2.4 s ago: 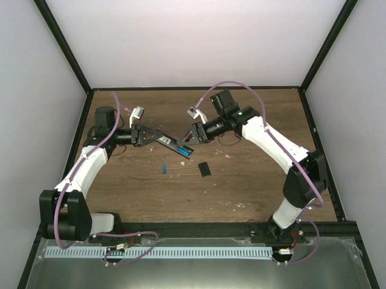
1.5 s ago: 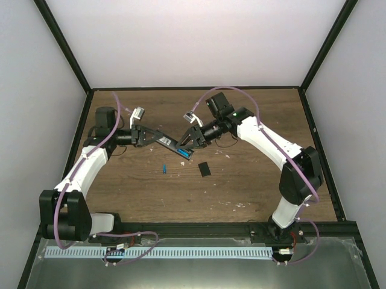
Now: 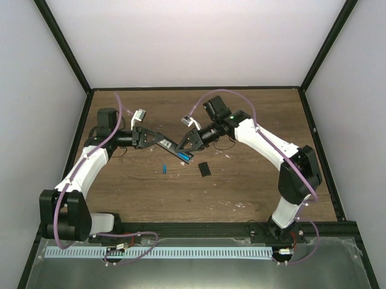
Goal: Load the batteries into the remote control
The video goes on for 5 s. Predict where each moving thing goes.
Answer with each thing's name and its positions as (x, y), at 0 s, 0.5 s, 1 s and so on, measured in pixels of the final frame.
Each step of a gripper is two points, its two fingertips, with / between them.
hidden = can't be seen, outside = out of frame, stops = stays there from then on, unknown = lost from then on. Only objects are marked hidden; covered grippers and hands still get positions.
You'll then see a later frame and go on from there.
robot's right gripper: (177, 151)/(179, 152) (175, 149)/(179, 149) (175, 145)/(180, 144) (181, 149)/(187, 144) (184, 156)/(190, 150) (182, 158)/(188, 152) (182, 159)/(186, 155) (185, 155)/(186, 154) (188, 144)/(189, 144) (213, 151)/(214, 151) (225, 164)/(226, 163)

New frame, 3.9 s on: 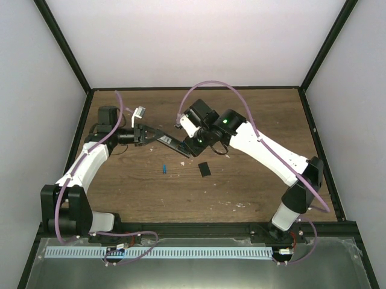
blue battery: (185, 149) hidden hidden hidden hidden hidden hidden hidden (208, 134) (197, 139) (186, 144)
robot's right gripper: (188, 147)/(189, 146) (207, 149)/(208, 149) (225, 163)/(226, 162) (223, 163)/(224, 163) (223, 165)/(228, 164) (221, 165)/(227, 164) (222, 165)/(226, 164) (224, 162)/(225, 162) (209, 136)/(210, 135) (190, 143)/(191, 142) (186, 147)/(186, 146)

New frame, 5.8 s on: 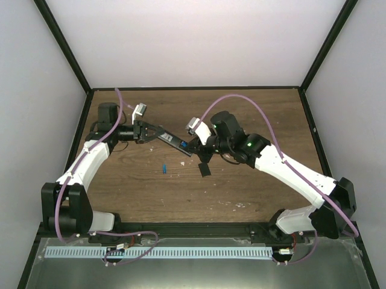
blue battery: (185, 144) (184, 146) (184, 148) (185, 149) (185, 149) (185, 150) (185, 150) (185, 151) (185, 152) stops
robot's right gripper: (186, 147)/(187, 146) (185, 150)/(186, 148) (185, 150)/(188, 145) (180, 143)/(189, 129) (182, 131)/(191, 126) (181, 141)/(188, 139) (179, 144)/(184, 144) (179, 145)/(183, 145) (179, 146)/(181, 146) (179, 148)/(181, 148) (179, 149)/(181, 150)

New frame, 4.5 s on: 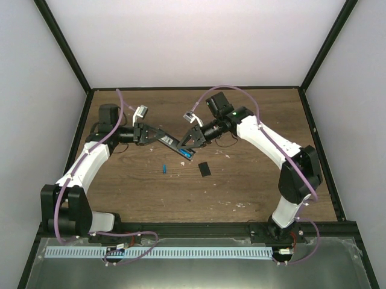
black remote control: (172, 143) (172, 143) (172, 144) (168, 139) (143, 121) (133, 121) (123, 120) (118, 120) (121, 119) (133, 115) (160, 133)
blue battery: (185, 153) (186, 154) (186, 154) (183, 149) (161, 126) (151, 123) (141, 121) (136, 120) (139, 120) (152, 119) (175, 142)
blue battery: (164, 169) (164, 169) (164, 169) (164, 169) (164, 169) hidden hidden hidden hidden hidden (188, 145)
robot's left gripper: (165, 135)/(165, 135) (165, 136)/(165, 135) (165, 136)/(165, 135) (162, 132)/(162, 132) (136, 118)/(136, 117) (112, 117)/(113, 116) (111, 118)/(112, 116) (111, 118)/(112, 117) (112, 118)/(112, 117) (125, 113)/(126, 112) (153, 125)/(153, 125)
robot's right gripper: (179, 148)/(181, 148) (179, 149)/(181, 150) (180, 151)/(182, 151) (184, 147)/(190, 144) (194, 150)/(204, 146) (168, 161)/(178, 156) (162, 172)/(171, 167) (163, 172)/(171, 167) (165, 171)/(168, 169) (184, 168)/(184, 167) (192, 147)/(193, 147)

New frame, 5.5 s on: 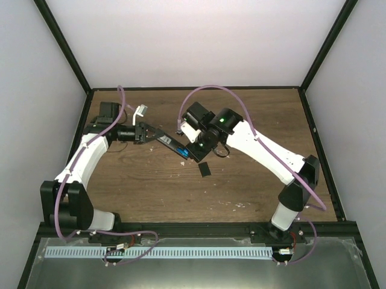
black remote control: (168, 141) (170, 143) (171, 144) (171, 143) (171, 144) (171, 140) (172, 132) (170, 128) stops
blue battery: (182, 152) (183, 152) (184, 153) (184, 153) (185, 154) (187, 151) (187, 142) (187, 138) stops
blue battery: (186, 152) (186, 152) (186, 152) (186, 151) (187, 152) (188, 149) (189, 140) (189, 135) stops
robot's left gripper: (163, 135)/(163, 134) (164, 136)/(164, 135) (165, 136)/(165, 136) (165, 136)/(165, 136) (165, 136)/(165, 136) (166, 133)/(166, 132) (166, 127)/(166, 126) (165, 123)/(165, 122) stops
robot's right gripper: (192, 155)/(193, 154) (191, 153)/(192, 152) (190, 152)/(191, 151) (189, 152)/(192, 149) (187, 152)/(193, 145) (188, 140)/(198, 132) (200, 136)/(211, 136) (196, 136)/(205, 139) (194, 131)/(200, 134) (192, 133)/(197, 135) (190, 134)/(194, 136)

